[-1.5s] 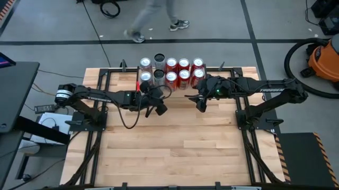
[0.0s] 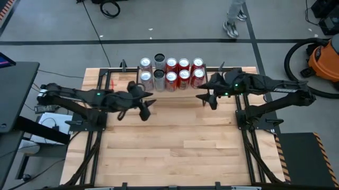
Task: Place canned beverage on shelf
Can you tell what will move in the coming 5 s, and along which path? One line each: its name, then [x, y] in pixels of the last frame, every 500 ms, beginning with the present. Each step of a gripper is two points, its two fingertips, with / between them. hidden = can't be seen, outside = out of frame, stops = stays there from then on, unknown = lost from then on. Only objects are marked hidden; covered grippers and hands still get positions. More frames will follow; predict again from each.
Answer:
robot's left gripper: [154, 94]/[157, 100] [141, 96]/[142, 99] [128, 93]/[128, 94] [123, 93]/[123, 93] [127, 97]/[127, 97] stops
robot's right gripper: [195, 95]/[198, 87] [207, 92]/[207, 87] [216, 89]/[217, 87] [215, 93]/[215, 92] [213, 96]/[213, 95] stops

